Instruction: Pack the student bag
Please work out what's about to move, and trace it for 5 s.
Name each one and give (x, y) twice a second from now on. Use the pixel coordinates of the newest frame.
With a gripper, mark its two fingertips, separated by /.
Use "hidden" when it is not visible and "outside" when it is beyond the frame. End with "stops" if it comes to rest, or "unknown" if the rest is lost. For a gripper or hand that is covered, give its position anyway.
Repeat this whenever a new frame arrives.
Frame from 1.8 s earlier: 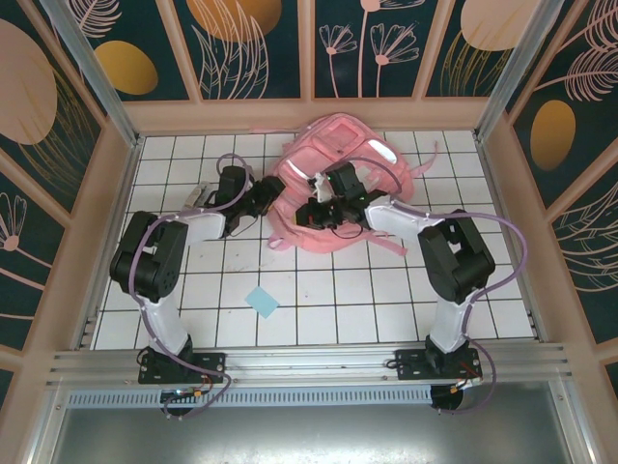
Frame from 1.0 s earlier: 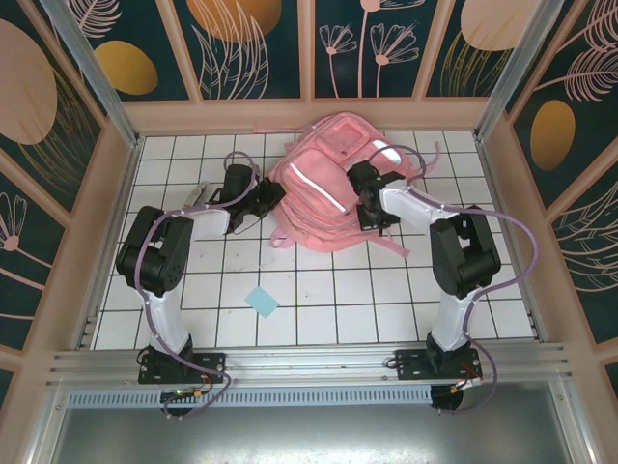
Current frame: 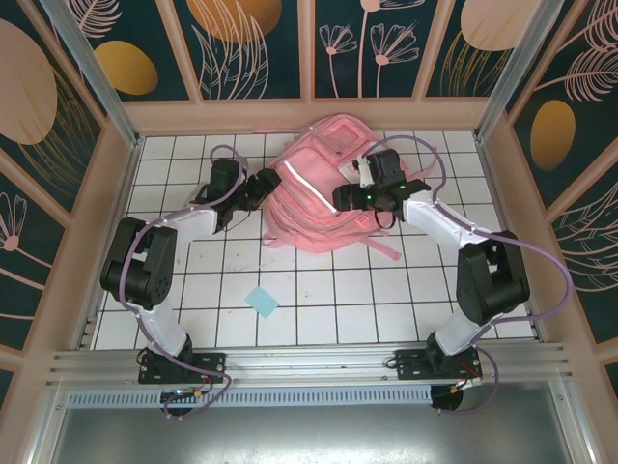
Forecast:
robot's left gripper: (268, 192)/(280, 179) (271, 201)/(281, 188) (272, 201)/(282, 188) (273, 201)/(283, 188) (273, 201)/(283, 188) (273, 202)/(283, 189) (280, 196)/(293, 194) (287, 208)/(300, 208) (293, 214)/(307, 217) (300, 205)/(317, 211) (302, 213)/(317, 217)
robot's right gripper: (338, 199)/(363, 196) (326, 204)/(349, 205) (316, 215)/(339, 216) (304, 219)/(326, 217) (311, 222)/(334, 222) (292, 232)/(311, 230) (338, 199)/(351, 204) (342, 197)/(350, 202) (342, 196)/(342, 196) (339, 185)/(339, 185) (339, 184)/(340, 184)

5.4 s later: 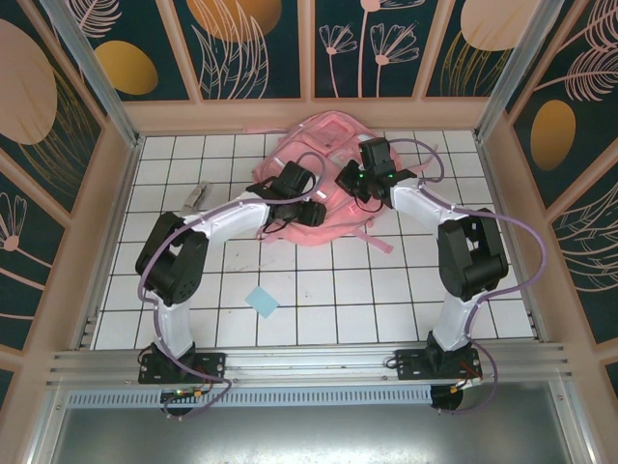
pink backpack: (328, 178) (329, 176) (330, 176) (330, 176) (330, 175) (330, 174) (330, 175) (331, 174) (326, 179) (320, 186) (320, 187)
robot's left gripper: (305, 211)/(320, 215) (313, 213)/(316, 214) (320, 217)/(320, 217) (318, 218)/(318, 218) (319, 211)/(329, 213) (322, 211)/(322, 211) (303, 216)/(304, 216) (297, 210)/(298, 210) (334, 219)/(334, 219) (342, 214)/(343, 214) (333, 222)/(333, 222)
robot's right gripper: (339, 181)/(339, 181) (341, 179)/(341, 179) (344, 178)/(344, 178) (345, 179)/(345, 179) (347, 178)/(347, 178) (346, 177)/(346, 177) (348, 182)/(348, 182) (349, 178)/(349, 178) (349, 160)/(361, 170) (357, 191)/(368, 203) (356, 197)/(356, 197)

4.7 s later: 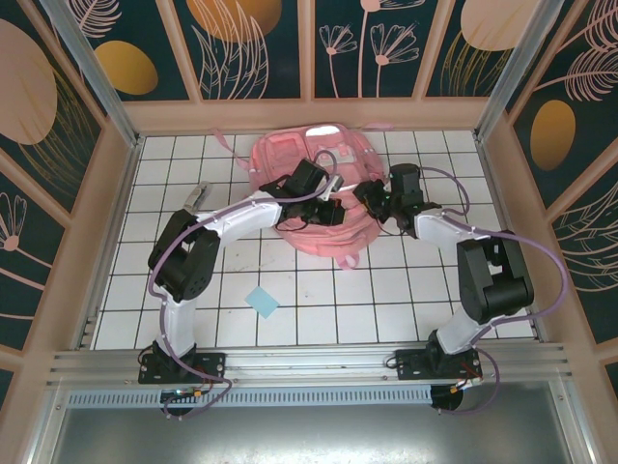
pink backpack: (318, 188) (321, 186) (324, 184) (327, 182) (333, 179) stops
robot's left gripper: (342, 218)/(342, 218) (314, 227)/(315, 227) (278, 209)/(279, 209) (319, 217)/(320, 217) (346, 206)/(347, 206) (343, 213)/(344, 213) (339, 213)/(340, 213) (314, 206)/(315, 206) (276, 194)/(301, 193) (221, 197)/(249, 183) (194, 205)/(219, 186)
robot's right gripper: (355, 192)/(360, 199) (357, 198)/(358, 198) (361, 189)/(361, 189) (372, 164)/(381, 173) (373, 180)/(383, 190) (361, 191)/(370, 201) (362, 198)/(362, 199) (362, 194)/(362, 194) (341, 189)/(358, 197) (277, 262)/(299, 253) (251, 308)/(271, 287)

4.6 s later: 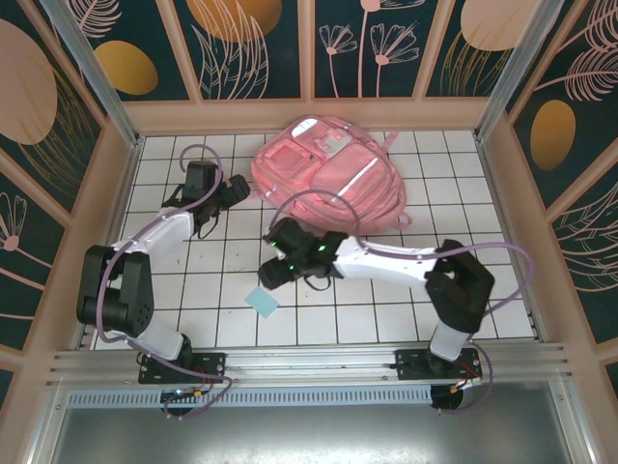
blue sticky note pad: (262, 302) hidden hidden hidden hidden (357, 191) hidden hidden hidden (402, 196) (374, 189)
robot's left gripper: (214, 201)/(241, 186) (195, 205)/(220, 187) (198, 205)/(222, 187) (200, 206)/(223, 187) (227, 195)/(248, 182) (303, 179)/(326, 180) (344, 190)/(365, 203) (340, 195)/(354, 205) (349, 197)/(350, 198) (347, 186)/(348, 187) (347, 185)/(348, 186)
robot's right gripper: (267, 276)/(288, 264) (252, 308)/(272, 287) (257, 313)/(270, 298) (260, 306)/(268, 297) (293, 237)/(303, 233) (389, 200)/(399, 204) (414, 208)/(422, 214) (413, 206)/(420, 212) (411, 205)/(418, 211) (396, 199)/(402, 204) (366, 185)/(372, 190)

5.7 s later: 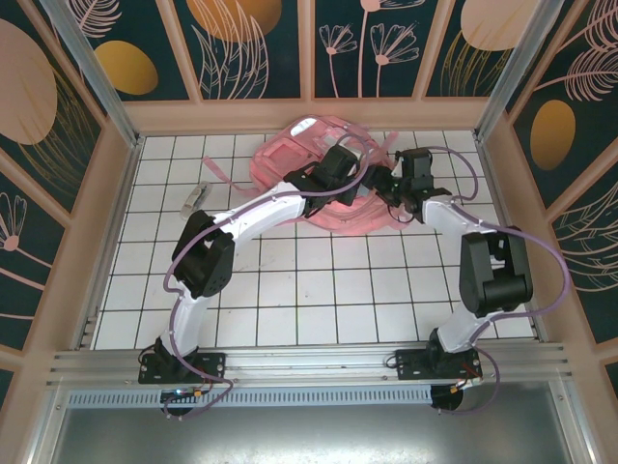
robot's left gripper: (346, 183)/(346, 183) (347, 183)/(347, 183) (343, 183)/(344, 183) (333, 185)/(334, 185) (273, 182)/(307, 186) (187, 184)/(219, 175) (179, 200)/(208, 190) (183, 204)/(211, 195) (189, 212)/(208, 204) (192, 211)/(205, 206) (198, 201)/(210, 197)
robot's right gripper: (362, 177)/(375, 187) (366, 186)/(370, 189) (347, 183)/(350, 186) (363, 178)/(381, 187) (387, 164)/(413, 179) (364, 181)/(391, 193) (355, 189)/(384, 201) (356, 188)/(384, 200) (351, 187)/(379, 199) (350, 185)/(378, 197) (332, 176)/(358, 185)

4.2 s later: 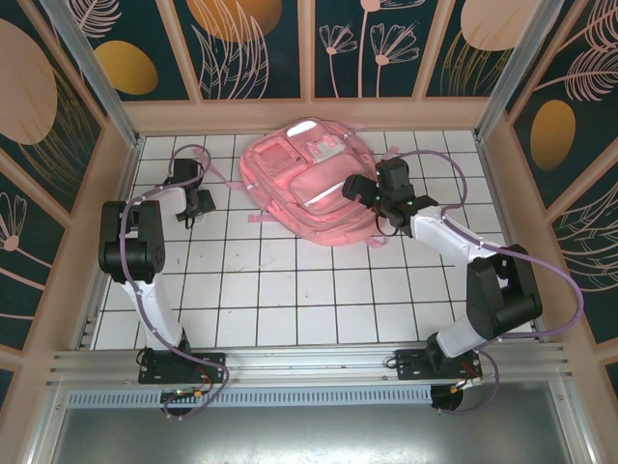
grey stapler: hidden hidden hidden (295, 189) (299, 188) (304, 188) (351, 192) (406, 200) (404, 203) (399, 205) (374, 201)
robot's left gripper: (188, 212)/(206, 206) (192, 211)/(204, 207) (223, 182)/(234, 178) (289, 197)/(300, 196) (300, 198)/(311, 199) (291, 195)/(319, 196) (302, 190)/(328, 196) (320, 193)/(340, 207) (317, 195)/(330, 208) (326, 198)/(327, 198) (339, 186)/(340, 187)
robot's right gripper: (350, 187)/(379, 199) (349, 185)/(377, 197) (314, 168)/(338, 176) (299, 163)/(319, 170) (302, 171)/(311, 175) (305, 172)/(308, 175) (375, 168)/(378, 171) (417, 176)/(420, 180) (416, 181)/(419, 185) (410, 184)/(413, 188) (382, 181)/(384, 185)

